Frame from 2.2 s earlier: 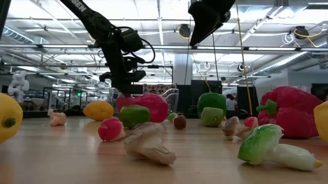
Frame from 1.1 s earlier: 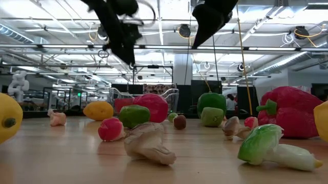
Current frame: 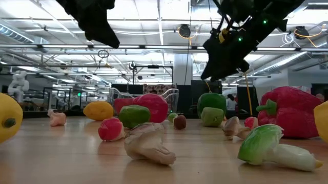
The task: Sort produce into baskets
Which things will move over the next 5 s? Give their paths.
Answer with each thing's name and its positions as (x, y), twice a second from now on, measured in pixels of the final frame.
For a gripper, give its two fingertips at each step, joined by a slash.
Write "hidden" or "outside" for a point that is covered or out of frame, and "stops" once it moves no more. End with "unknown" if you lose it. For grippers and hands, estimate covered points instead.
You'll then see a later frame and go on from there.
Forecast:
dark green bell pepper: (212, 106) (216, 107) (219, 108) (219, 108) (201, 80) (182, 52) (168, 76) (167, 95) (165, 102) hidden hidden
robot's right gripper: (202, 79)/(211, 81) (203, 94)/(210, 94) (206, 95)/(211, 94) (208, 95)/(209, 95) (202, 78)/(202, 78) (176, 38)/(177, 38) (163, 72)/(164, 72) (161, 85)/(162, 85) (161, 89)/(162, 89) (160, 82)/(163, 82) (173, 40)/(175, 42)

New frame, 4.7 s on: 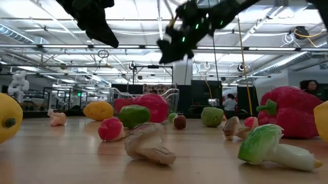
round red tomato: (151, 108) (151, 108) (151, 108) (151, 108) (151, 108) (151, 108) (151, 108) (152, 108) (149, 85) (143, 47) (147, 45)
robot's left gripper: (117, 46)/(117, 44) (123, 53)/(124, 51) (127, 78)/(129, 77) (127, 88)/(136, 84) (131, 88)/(148, 84) (134, 91)/(151, 88) (138, 104)/(157, 104) (143, 111)/(159, 111) (146, 100)/(160, 99) (135, 42)/(148, 44) (141, 45)/(153, 46)
robot's right gripper: (159, 58)/(163, 58) (180, 49)/(181, 51) (190, 76)/(190, 76) (194, 79)/(194, 79) (194, 79)/(194, 79) (194, 79)/(194, 79) (194, 79)/(194, 79) (194, 79)/(194, 79) (194, 79)/(194, 79) (194, 79)/(194, 79) (192, 77)/(192, 77)

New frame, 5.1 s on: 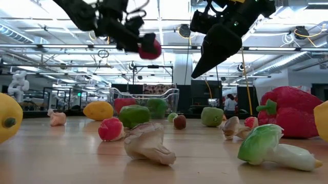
round red tomato: (150, 49) (159, 77) (161, 87) (161, 105) (161, 108) stops
red bell pepper: (291, 112) (291, 112) (291, 112) (291, 112) (291, 112) (291, 112) (291, 112) (291, 112) (291, 112) (291, 112) (285, 106)
robot's left gripper: (145, 52)/(156, 53) (154, 77)/(165, 79) (155, 86)/(166, 88) (157, 83)/(170, 85) (157, 64)/(164, 63) (138, 52)/(138, 50) (124, 42)/(122, 39) (118, 42)/(115, 38) stops
robot's right gripper: (192, 77)/(192, 77) (192, 77)/(192, 77) (192, 77)/(192, 77) (192, 77)/(192, 77) (206, 85)/(205, 85) (249, 45)/(241, 55) (272, 53)/(256, 64) (274, 80)/(253, 84) (268, 113)/(248, 110) (272, 114)/(260, 113) (269, 113)/(266, 113)

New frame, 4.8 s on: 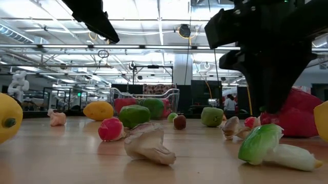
red bell pepper: (292, 112) (274, 97) (256, 82) (224, 73) (183, 69) (142, 64) (142, 88) (140, 98) (139, 102) (138, 104) (138, 107)
robot's left gripper: (118, 41)/(116, 38) (118, 41)/(117, 38) (118, 41)/(116, 38) (113, 44)/(110, 41) (94, 42)/(87, 37) (91, 35)/(83, 30) (92, 33)/(85, 29) (93, 33)/(87, 29) (93, 33)/(86, 30) (93, 34)/(88, 29) (95, 32)/(91, 28)
robot's right gripper: (271, 113)/(263, 113) (262, 112)/(262, 112) (240, 86)/(240, 86) (178, 30)/(177, 30) (143, 14)/(143, 15) (137, 56)/(138, 56) (137, 79)/(137, 79) (138, 84)/(139, 84) (139, 64)/(143, 67) (191, 43)/(192, 46) (205, 56)/(207, 59)

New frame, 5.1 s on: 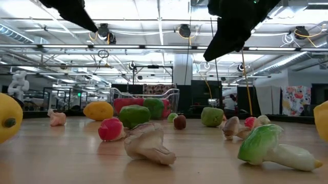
robot's left gripper: (98, 30)/(94, 25) (109, 35)/(109, 28) (99, 61)/(103, 56) (69, 82)/(68, 84) (60, 96)/(61, 98) (61, 101)/(63, 103) (52, 112)/(52, 116) (56, 113)/(55, 116) (51, 116)/(50, 118) stops

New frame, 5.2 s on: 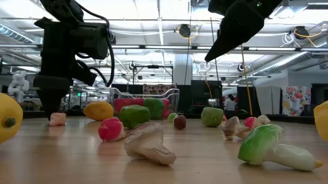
light green fruit: (212, 117) (212, 117) (212, 117) (212, 117) (212, 117) (212, 117) (212, 117) (212, 117) (213, 117) (214, 111) (209, 87)
robot's left gripper: (51, 117)/(50, 119) (49, 110)/(49, 110) (18, 29)/(15, 23) outside outside (19, 26)/(6, 19) outside (98, 20)/(96, 20) (112, 16)/(109, 14) stops
robot's right gripper: (206, 60)/(205, 61) (206, 60)/(205, 61) (206, 60)/(206, 61) (208, 61)/(208, 62) (207, 60)/(207, 61) (202, 54)/(202, 56) (210, 80)/(210, 83) (197, 86)/(213, 93) (206, 121)/(223, 121) (209, 118)/(216, 118) (226, 71)/(228, 75)

